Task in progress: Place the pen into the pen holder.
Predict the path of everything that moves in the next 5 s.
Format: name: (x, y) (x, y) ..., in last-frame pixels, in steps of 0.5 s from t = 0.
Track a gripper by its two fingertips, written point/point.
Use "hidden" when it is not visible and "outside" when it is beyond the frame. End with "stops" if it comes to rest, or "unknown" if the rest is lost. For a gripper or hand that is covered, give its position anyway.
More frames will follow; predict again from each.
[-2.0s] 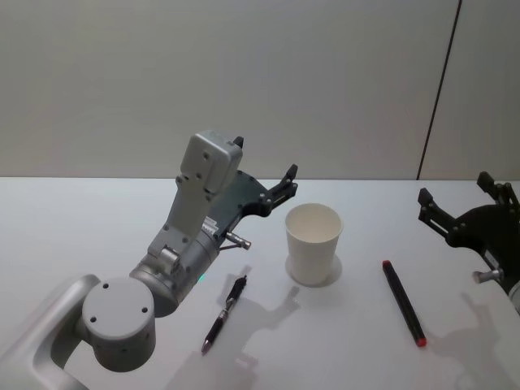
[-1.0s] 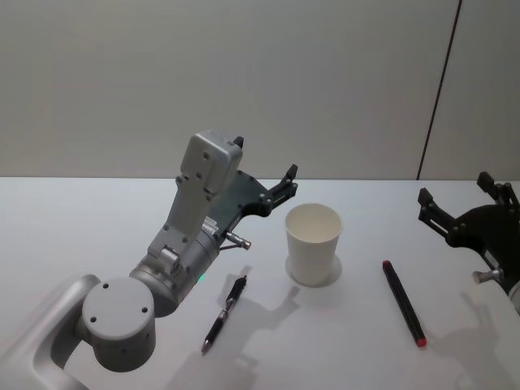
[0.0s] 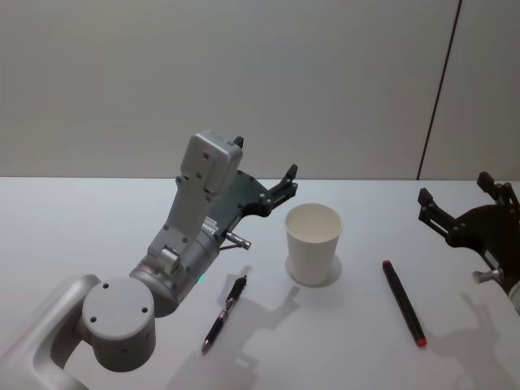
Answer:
right gripper: (423, 191)/(483, 175) (420, 190)/(479, 174) (410, 193)/(469, 179) (403, 208)/(460, 198) (395, 233)/(450, 226) (389, 254)/(442, 248) (384, 267)/(435, 261) (380, 277)/(428, 272) (381, 283)/(415, 279) (387, 287)/(405, 283) (390, 285)/(405, 280)

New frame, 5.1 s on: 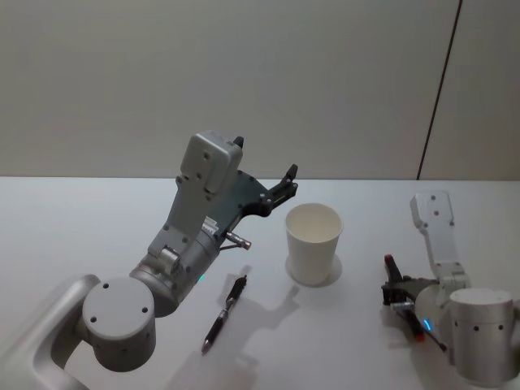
black marker with red ends: (404, 297) (399, 263) (392, 230) (374, 208) (356, 186) (340, 169) (326, 162) (317, 167) (310, 175) (301, 216) (304, 233)
right gripper: (391, 284)/(405, 279) (388, 247)/(401, 243) (382, 213)/(395, 209) (364, 190)/(377, 187) (347, 168)/(360, 165) (331, 153)/(344, 149) (317, 147)/(330, 142) (307, 153)/(320, 147) (299, 161)/(312, 155) (287, 168)/(310, 156) (277, 172)/(318, 152)

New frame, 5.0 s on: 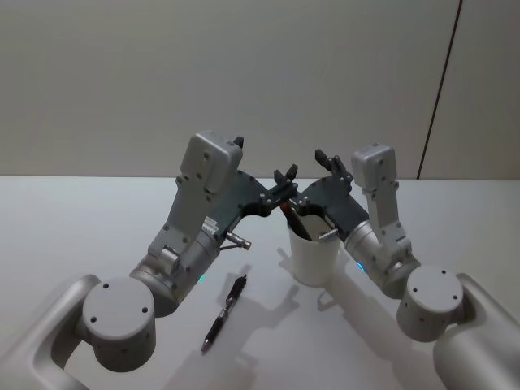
left gripper: (240, 139)/(294, 167) (240, 139)/(294, 167) (240, 139)/(294, 167) (240, 139)/(294, 167) (240, 139)/(294, 167) (240, 139)/(294, 167) (240, 139)/(294, 167) (239, 146)/(292, 172) (232, 169)/(284, 187) (221, 206)/(271, 219) (212, 242)/(261, 253)
right gripper: (277, 172)/(318, 152) (284, 166)/(331, 145) (314, 157)/(364, 141) (351, 159)/(405, 149) (389, 173)/(446, 167) (414, 182)/(472, 177) (440, 190)/(499, 188) (443, 192)/(503, 189) stops

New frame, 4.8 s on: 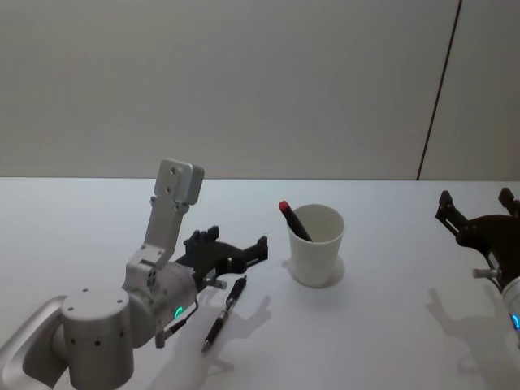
black and silver ballpoint pen: (225, 314) (225, 314) (225, 314) (225, 314) (225, 314) (223, 314) (219, 312) (221, 294) (213, 256) (210, 216) (208, 177)
left gripper: (214, 228)/(264, 239) (208, 262)/(257, 273) (202, 283)/(250, 295) (200, 296)/(244, 308) (202, 305)/(234, 315) (207, 310)/(224, 316) (209, 312)/(222, 316) (212, 295)/(224, 299) (204, 258)/(215, 262) (202, 220)/(212, 224) (201, 183)/(210, 187)

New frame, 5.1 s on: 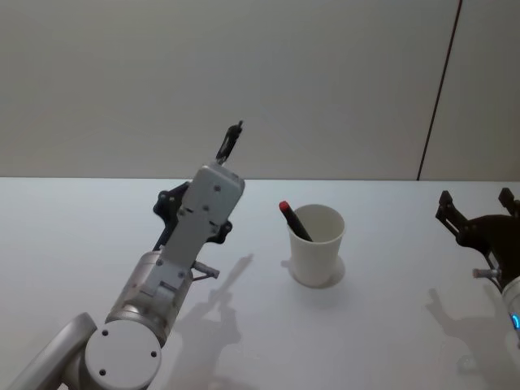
black and silver ballpoint pen: (214, 171) (253, 154) (292, 147) (305, 146) (310, 145) stops
left gripper: (206, 177)/(216, 182) (242, 160)/(253, 167) (277, 154)/(288, 163) (288, 153)/(299, 162) (293, 152)/(305, 162) stops
right gripper: (445, 193)/(505, 190) (445, 193)/(505, 190) (445, 193)/(505, 190) (445, 193)/(505, 190) (432, 187)/(490, 183) (411, 177)/(464, 172) (389, 167)/(438, 161) (363, 154)/(407, 150) (343, 141)/(384, 140) (330, 128)/(368, 131) (318, 119)/(353, 123)

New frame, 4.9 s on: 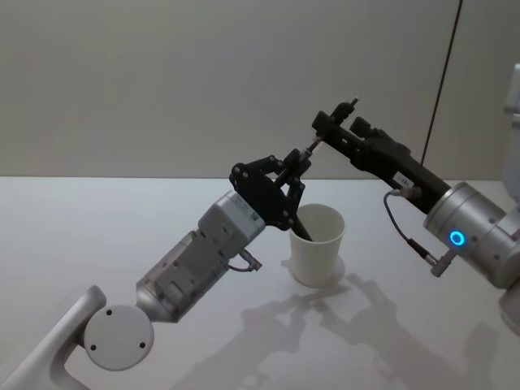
black and silver ballpoint pen: (314, 144) (314, 144) (314, 144) (314, 143) (316, 140) (324, 135) (338, 134) (350, 144) (351, 160) (344, 175) (315, 225)
left gripper: (296, 152)/(308, 162) (296, 152)/(308, 162) (296, 152)/(308, 162) (296, 152)/(308, 162) (290, 142)/(319, 169) (282, 134)/(326, 177) stops
right gripper: (318, 119)/(356, 124) (318, 118)/(344, 121) (320, 119)/(335, 120) (323, 119)/(331, 120) (325, 115)/(333, 116) (330, 111)/(338, 112) (341, 111)/(350, 111) (350, 123)/(359, 122) (349, 139)/(359, 137) (341, 151)/(354, 148) (326, 156)/(360, 150)

